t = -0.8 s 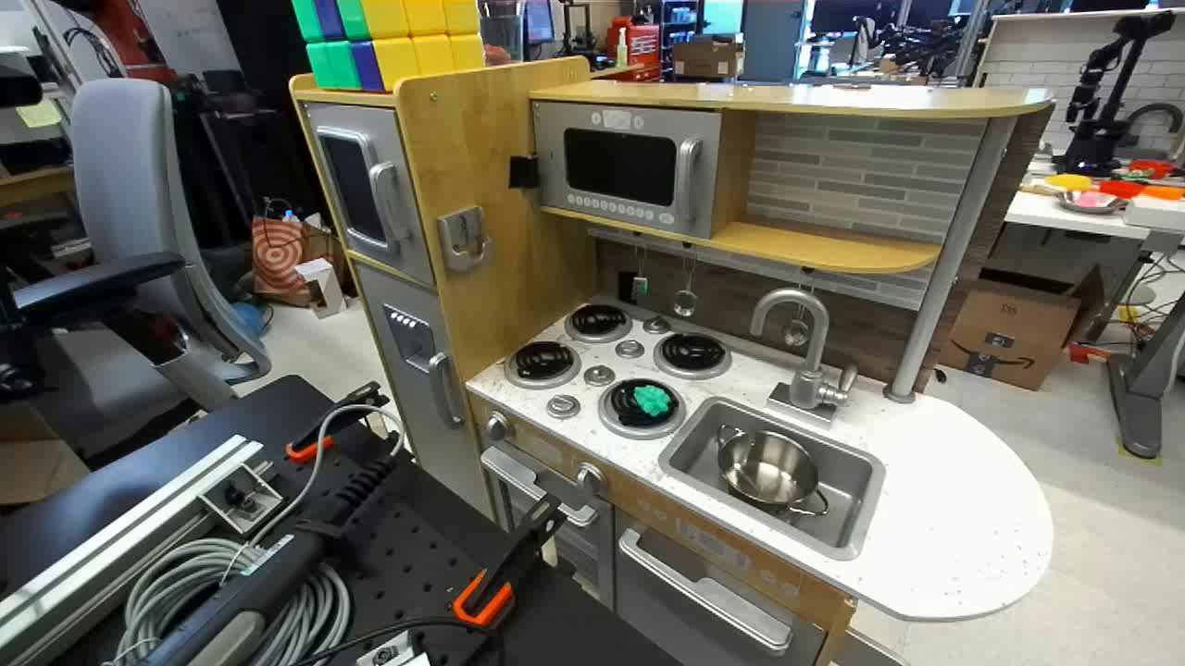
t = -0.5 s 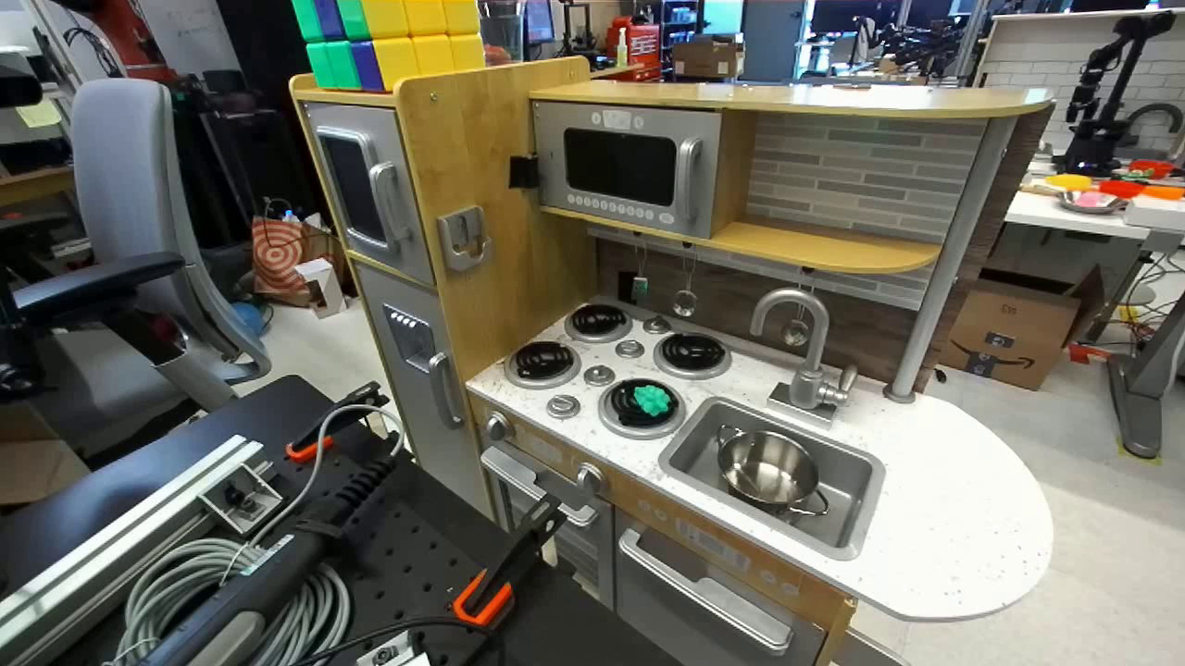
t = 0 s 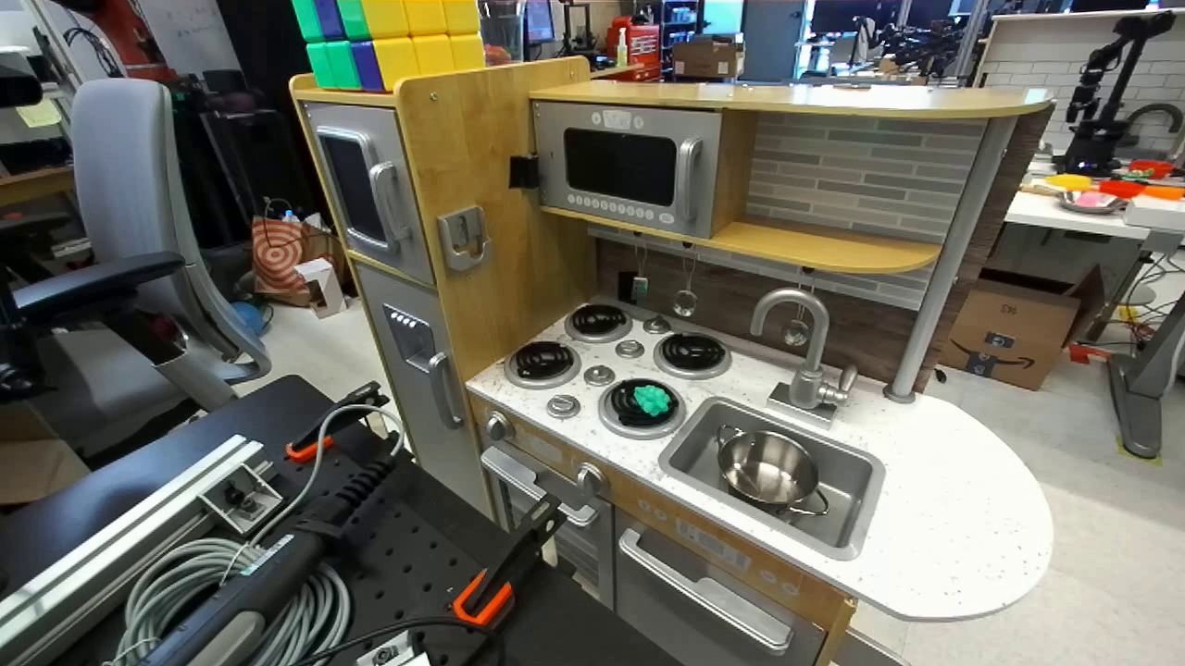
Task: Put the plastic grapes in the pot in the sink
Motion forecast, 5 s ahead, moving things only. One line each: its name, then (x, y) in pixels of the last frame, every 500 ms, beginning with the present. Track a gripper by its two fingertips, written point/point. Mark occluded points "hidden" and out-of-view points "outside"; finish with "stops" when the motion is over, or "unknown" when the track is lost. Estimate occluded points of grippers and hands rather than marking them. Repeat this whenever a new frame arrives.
gripper: outside (520, 79)/(422, 86) (590, 133)/(490, 135) (588, 150)/(491, 148) (614, 175)/(533, 191) (647, 269)/(574, 281) (681, 295)/(612, 302) (679, 301)/(611, 309) (681, 327)/(616, 344) (678, 333)/(618, 352) (664, 367)/(607, 386)

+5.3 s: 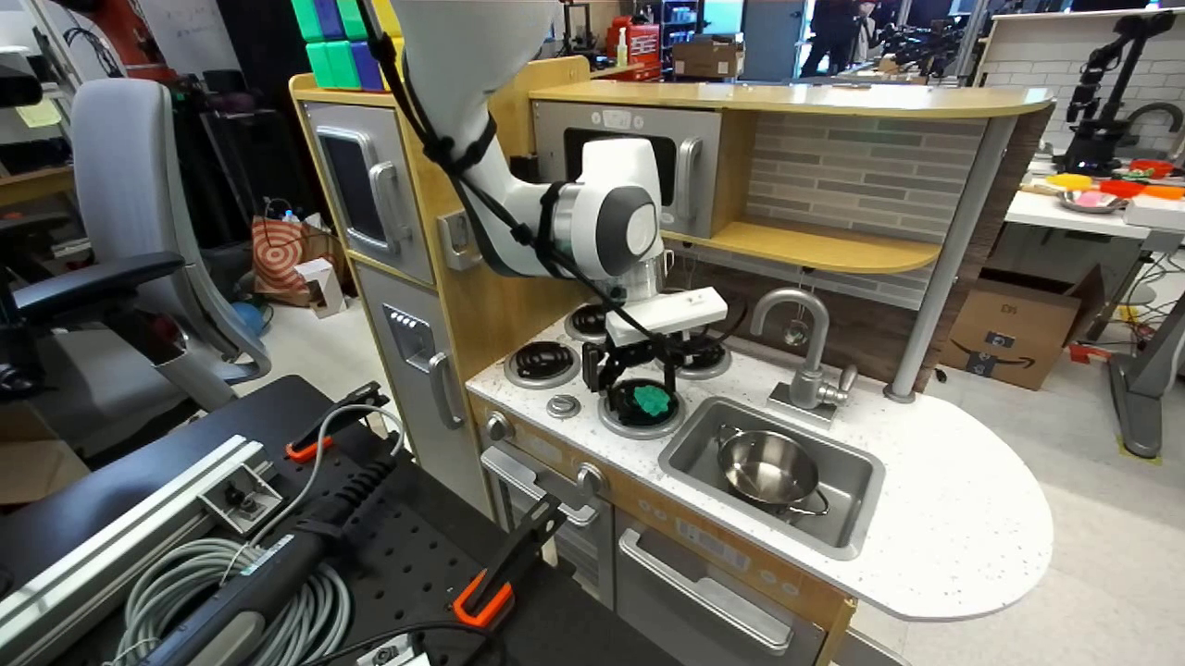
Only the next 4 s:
green plastic grapes: (650, 398) (650, 398) (652, 399) (655, 400) (743, 421) (768, 433) (769, 443) (770, 455) (779, 477)
gripper: (669, 389)/(615, 407) (677, 375)/(625, 395) (679, 385)/(627, 404) (671, 403)/(644, 411) (756, 425)/(722, 428) (814, 441)/(775, 437) (784, 466)/(749, 457) (789, 471)/(755, 462) (783, 464)/(723, 447)

